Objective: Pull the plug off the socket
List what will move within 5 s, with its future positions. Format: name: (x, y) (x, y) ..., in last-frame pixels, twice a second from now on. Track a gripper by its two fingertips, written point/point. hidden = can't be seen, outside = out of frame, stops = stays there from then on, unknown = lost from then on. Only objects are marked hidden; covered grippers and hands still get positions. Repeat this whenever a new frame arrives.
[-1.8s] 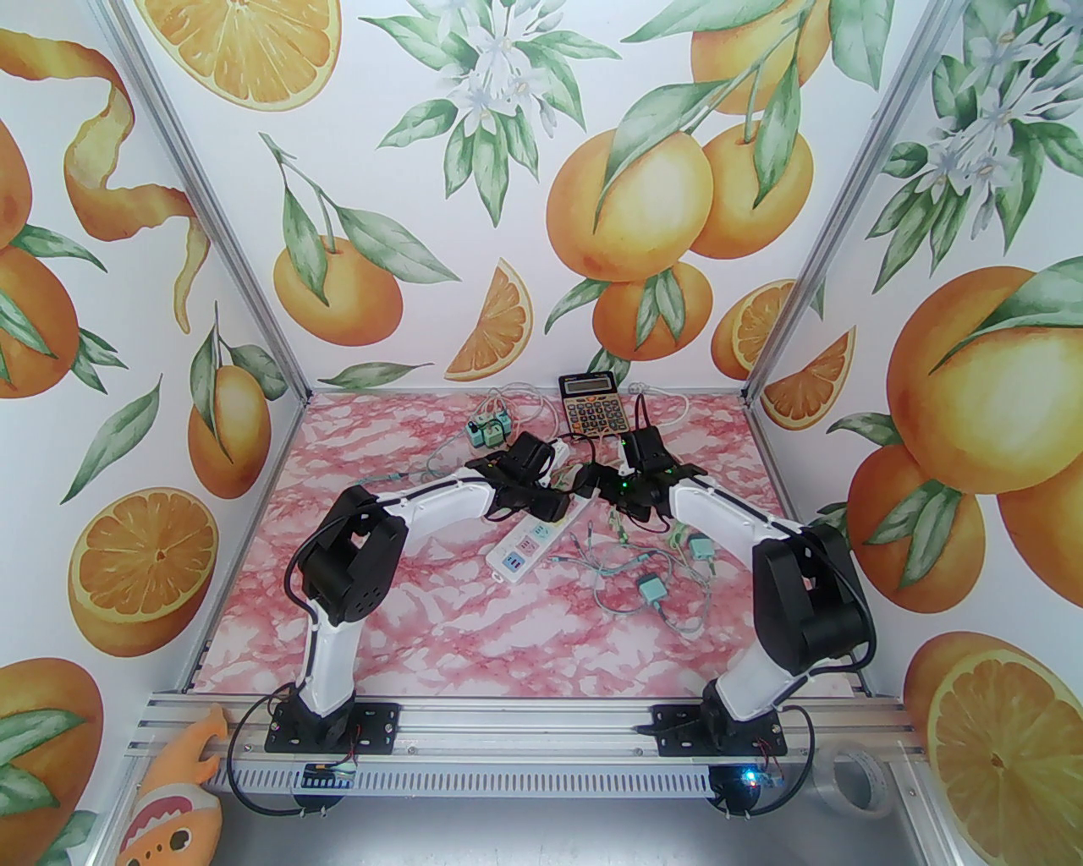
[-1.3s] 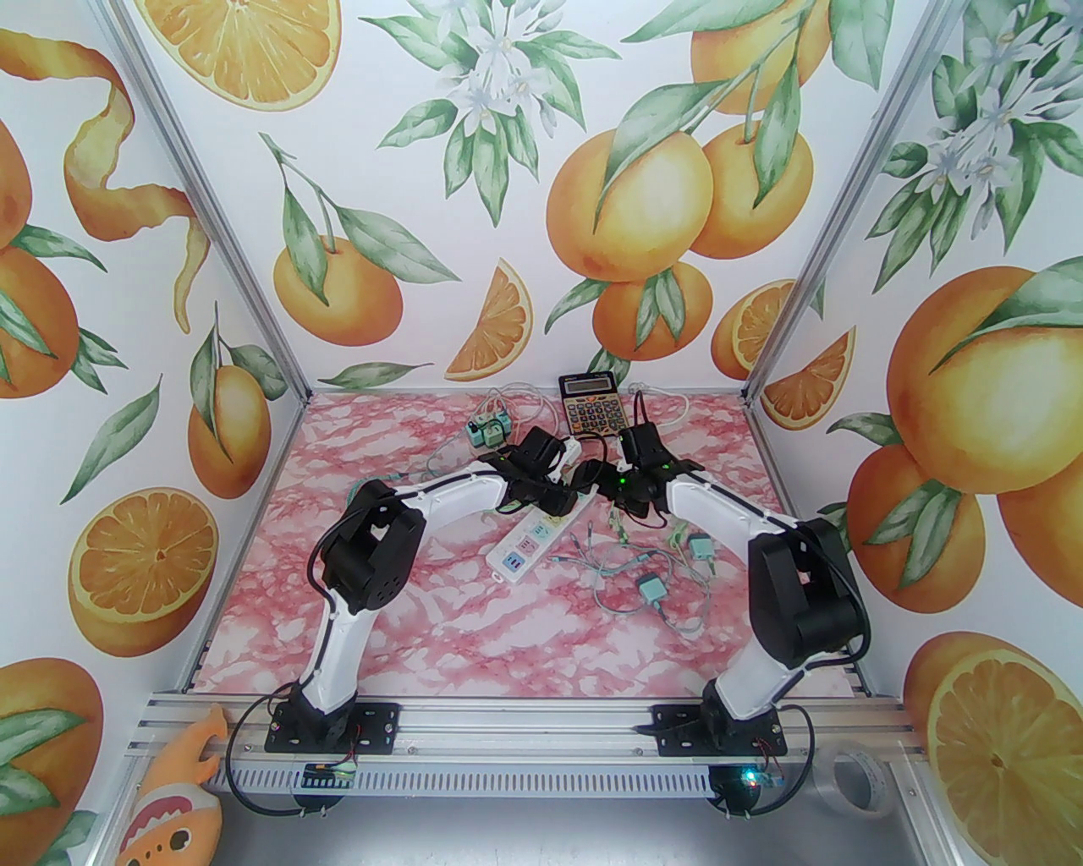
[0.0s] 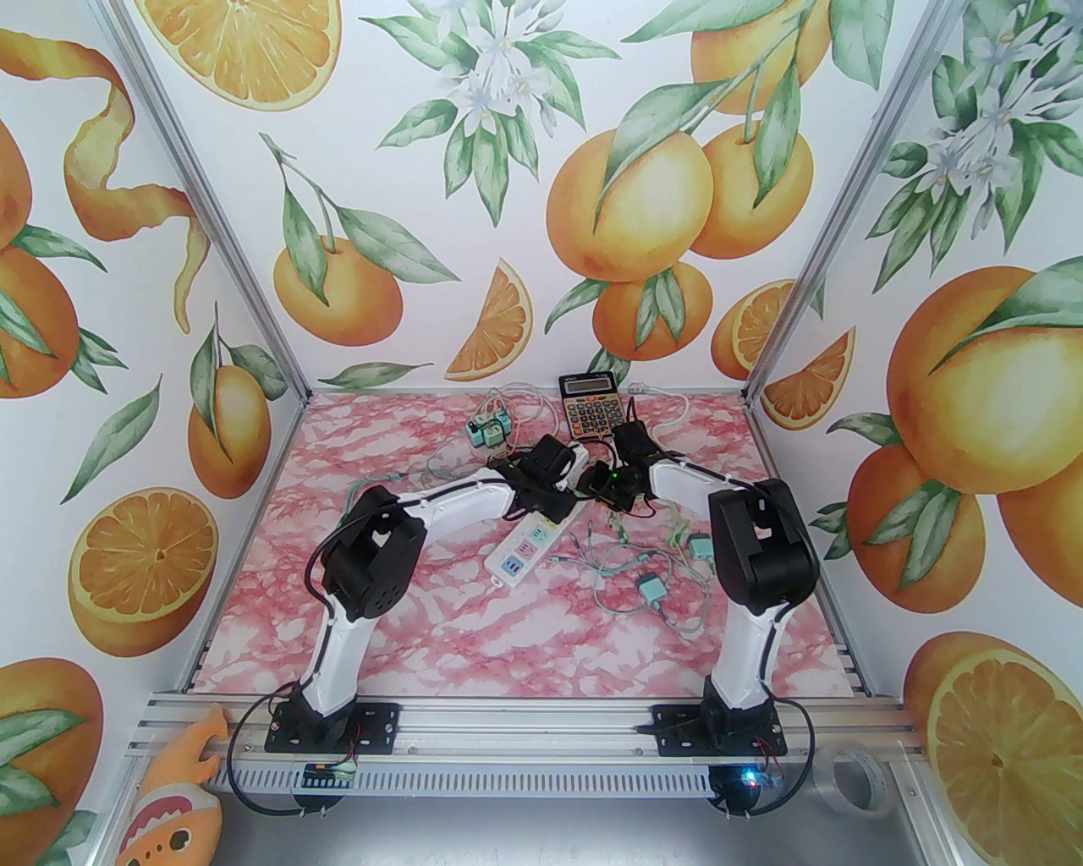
left gripper: (569, 511)/(577, 499) (555, 491)/(563, 475) (501, 465)/(509, 443) (448, 439)/(454, 411) (394, 413)/(399, 379) (345, 522)/(349, 504) (349, 564)/(355, 548) (357, 558)/(369, 540) (370, 545)/(385, 525) (404, 503)/(412, 484) (437, 462)/(440, 443)
right gripper: (579, 489)/(587, 474) (579, 489)/(587, 474) (577, 483)/(586, 467) (575, 476)/(584, 460) (574, 470)/(582, 453) (562, 466)/(569, 449) (560, 467)/(567, 450) (561, 473)/(568, 456) (559, 475)/(566, 458) (547, 467)/(553, 449) (535, 458)/(541, 440)

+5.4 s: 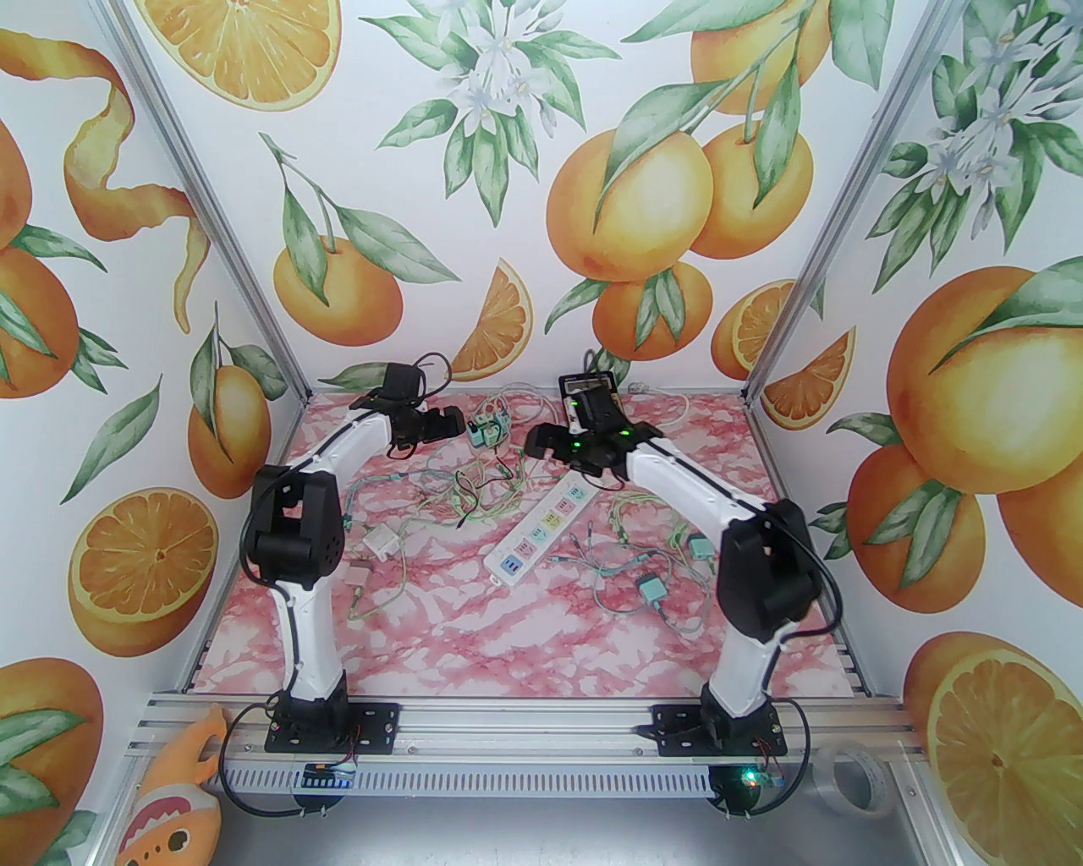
white power strip: (541, 526) (541, 526) (565, 523) (622, 513) (626, 512) stops
small socket block with green plugs: (489, 431) (489, 431) (489, 431) (489, 431) (498, 439) (509, 455) (506, 460) stops
teal charger plug with black cable: (479, 435) (479, 435) (479, 435) (479, 435) (488, 445) hidden hidden (508, 472) stops
left gripper: (462, 431)/(460, 413) (462, 428)/(460, 411) (464, 426)/(462, 409) (467, 418)/(465, 401) (481, 427)/(479, 411) (492, 455)/(490, 440) (488, 447)/(484, 432) (486, 447)/(482, 431) (485, 455)/(482, 439) stops
right gripper: (526, 452)/(531, 433) (466, 502)/(470, 482) (490, 512)/(492, 492) (544, 503)/(548, 483) (535, 491)/(538, 471) (501, 479)/(504, 459) (480, 490)/(485, 471) (521, 541)/(525, 521) (512, 507)/(517, 488) (500, 473)/(505, 454) (516, 505)/(522, 485)

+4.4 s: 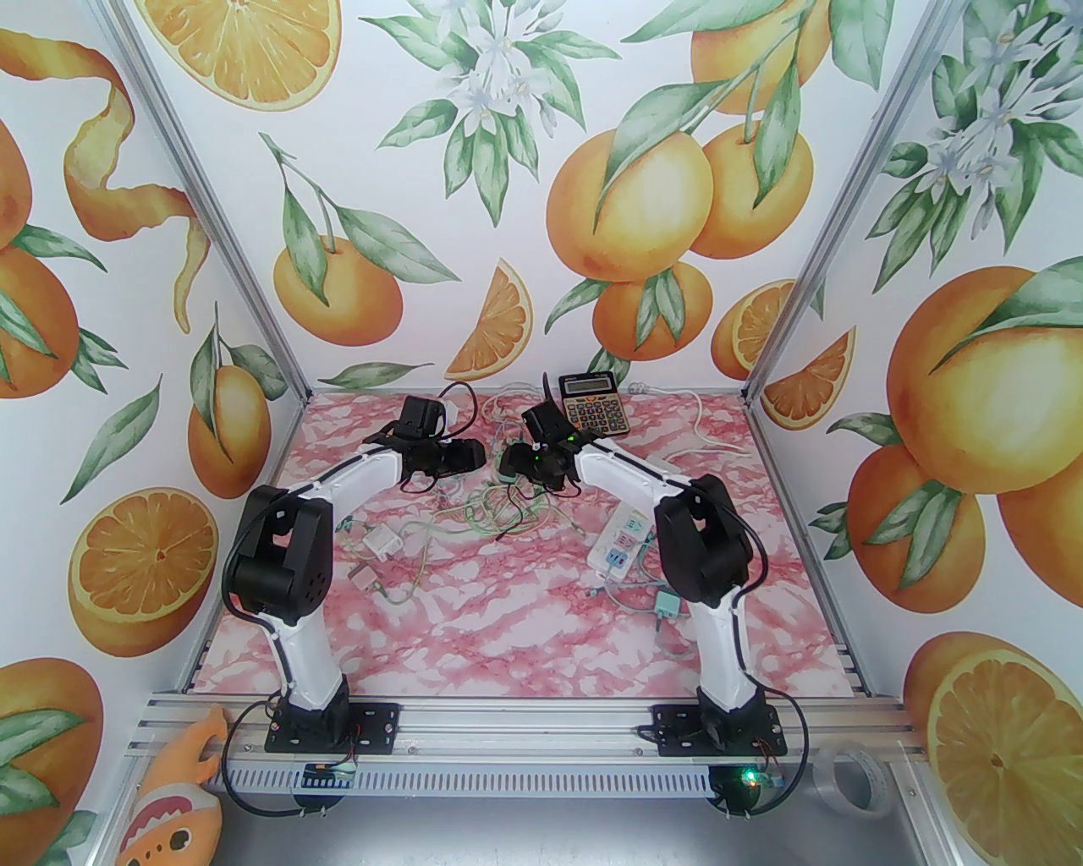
small socket block with green plugs: (509, 463) (511, 465) (515, 480) (516, 490) (516, 493) (516, 491) (516, 485) (513, 481) stops
teal charger plug with black cable: (508, 472) (508, 472) (510, 488) (512, 499) (513, 504) hidden hidden hidden hidden hidden hidden
left gripper: (484, 463)/(482, 447) (483, 462)/(481, 445) (482, 460)/(481, 443) (486, 472)/(484, 455) (498, 492)/(498, 475) (521, 521)/(525, 502) (519, 520)/(524, 503) (510, 515)/(515, 499) stops
right gripper: (501, 472)/(506, 453) (514, 501)/(519, 481) (539, 540)/(540, 518) (541, 521)/(543, 500) (538, 497)/(542, 477) (538, 489)/(543, 469) (537, 487)/(542, 469) (530, 480)/(536, 462) (531, 473)/(537, 455) (534, 466)/(539, 449) (521, 465)/(526, 448)

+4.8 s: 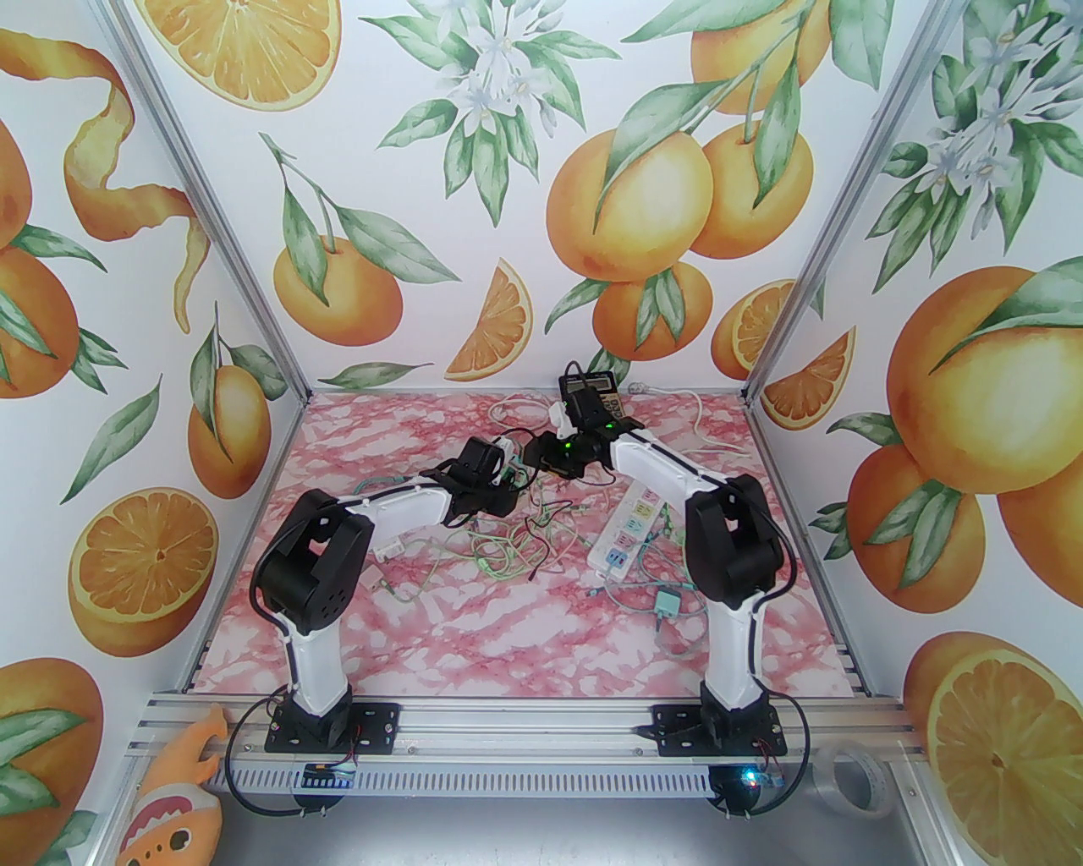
right gripper: (525, 462)/(530, 445) (514, 470)/(520, 453) stops

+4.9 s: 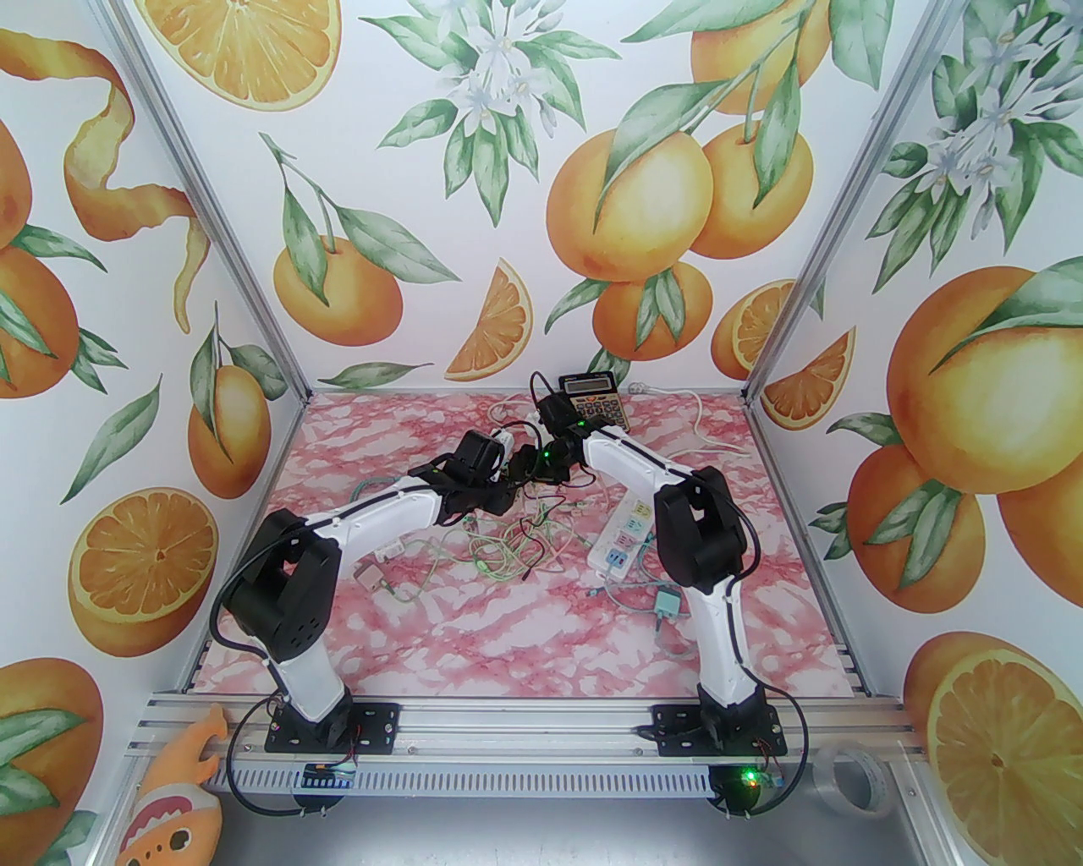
teal charger plug with black cable: hidden hidden hidden hidden hidden hidden (399, 370) (490, 433) hidden hidden hidden
left gripper: (509, 506)/(516, 491) (497, 493)/(505, 475) (493, 465)/(501, 446) (501, 420)/(509, 399) (468, 396)/(477, 371) (425, 376)/(434, 349) (406, 402)/(416, 375) (494, 462)/(506, 439) (535, 520)/(548, 501) (543, 578)/(560, 561) (528, 544)/(541, 525)
right gripper: (508, 475)/(513, 457) (505, 472)/(510, 454) (518, 443)/(523, 425) (536, 447)/(541, 429) (539, 447)/(544, 428) (538, 443)/(544, 424) (536, 441)/(542, 423) (563, 437)/(569, 418) (576, 439)/(583, 420) (580, 445)/(586, 427) (563, 446)/(569, 427)

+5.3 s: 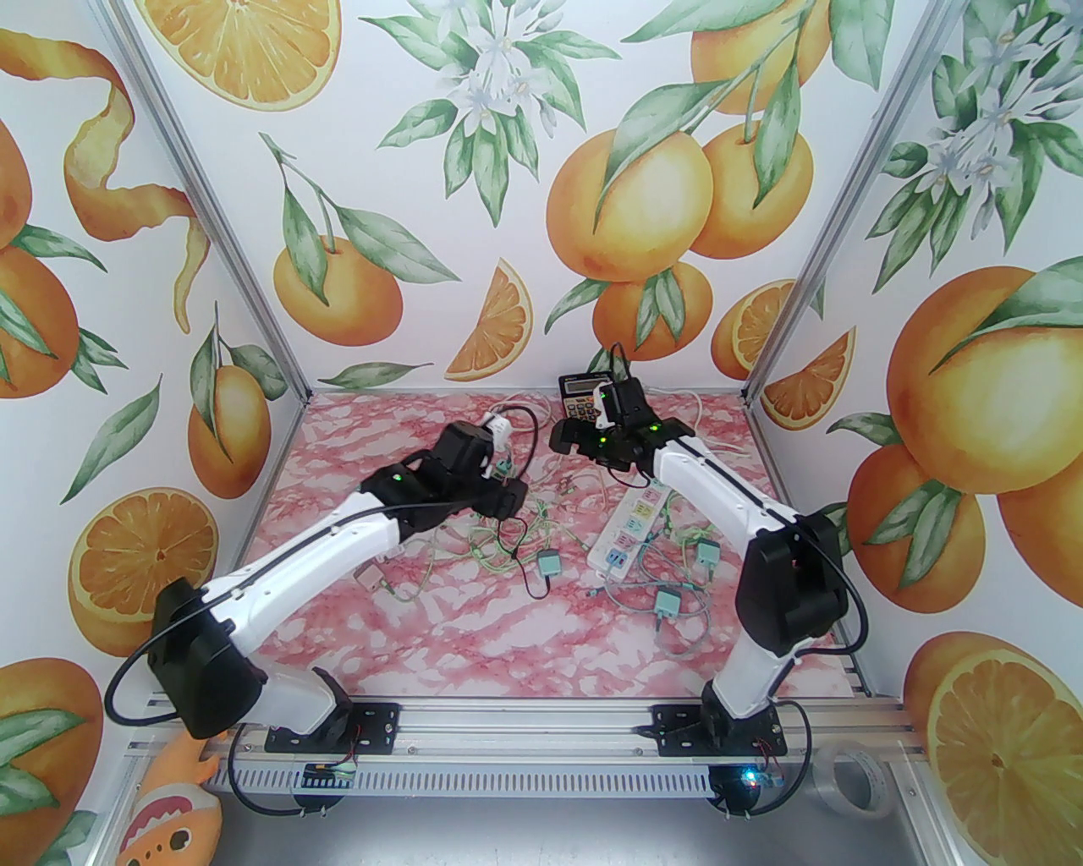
left gripper: (514, 509)/(525, 489) (477, 486)/(481, 464) (462, 474)/(462, 451) (480, 479)/(480, 458) (484, 485)/(484, 466) (487, 492)/(487, 474) (477, 490)/(476, 469) (482, 490)/(482, 470) (493, 493)/(494, 475) (503, 495)/(506, 478) (504, 491)/(508, 475)
right gripper: (550, 445)/(555, 426) (516, 485)/(516, 464) (511, 509)/(508, 487) (548, 507)/(547, 485) (528, 494)/(526, 473) (508, 480)/(506, 460) (504, 501)/(500, 481) (521, 505)/(516, 484) (530, 495)/(526, 475) (527, 479)/(526, 459) (530, 475)/(531, 455)

